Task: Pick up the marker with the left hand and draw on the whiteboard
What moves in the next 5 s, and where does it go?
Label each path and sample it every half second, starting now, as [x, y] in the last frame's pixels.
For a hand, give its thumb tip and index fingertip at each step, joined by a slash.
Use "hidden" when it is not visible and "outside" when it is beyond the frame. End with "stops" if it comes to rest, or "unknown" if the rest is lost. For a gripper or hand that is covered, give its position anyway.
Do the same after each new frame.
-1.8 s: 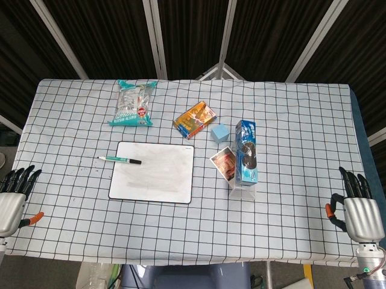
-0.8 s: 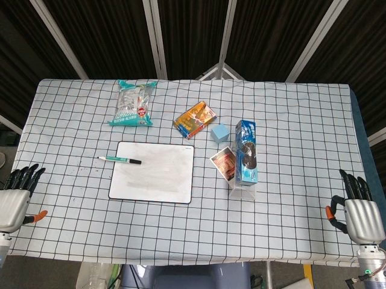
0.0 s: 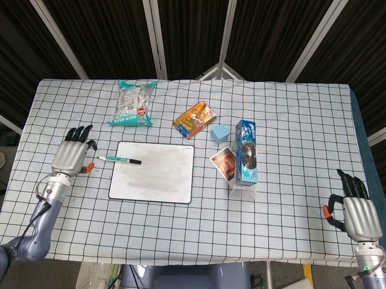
teal marker with black cap: [120, 160] [120, 160] [120, 160] [121, 160] [129, 159] [148, 151] [160, 150] [161, 150] [162, 154] [165, 156] [168, 157]
left robot hand: [93, 164]/[96, 149] [114, 162]/[116, 152] [120, 164]/[122, 155] [126, 165]/[128, 158] [135, 162]/[135, 156] [152, 154]/[151, 147] [163, 152]/[161, 146] [164, 152]/[162, 146] [165, 156]/[163, 150] [169, 157]/[167, 151] [171, 159]/[170, 153]

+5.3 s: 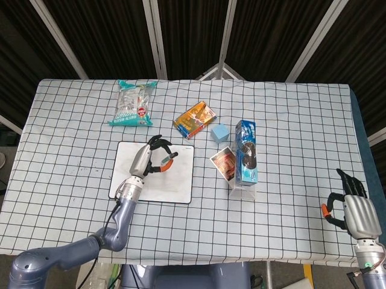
teal marker with black cap: [169, 158] [169, 164] [169, 167] [170, 163] [173, 162] [173, 163] [170, 162] [159, 156] [146, 141] [127, 141] [110, 157]
left robot hand: [173, 160]/[171, 154] [173, 165]/[171, 159] [173, 168]/[171, 162] [174, 165]/[172, 159] [178, 164]/[177, 158] [177, 166]/[176, 160] [175, 165]/[174, 159] [164, 158]/[162, 152] [150, 143]/[148, 137] [131, 144]/[129, 138] [115, 160]/[115, 154]

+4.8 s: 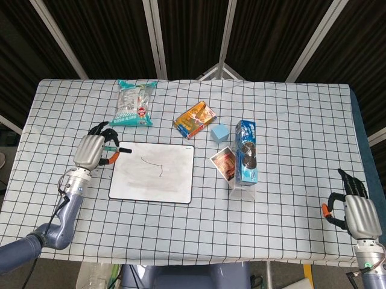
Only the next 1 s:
teal marker with black cap: [114, 149] [103, 170] [106, 175]
left robot hand: [118, 152]/[118, 146] [110, 173]/[110, 167] [109, 181]/[110, 153]

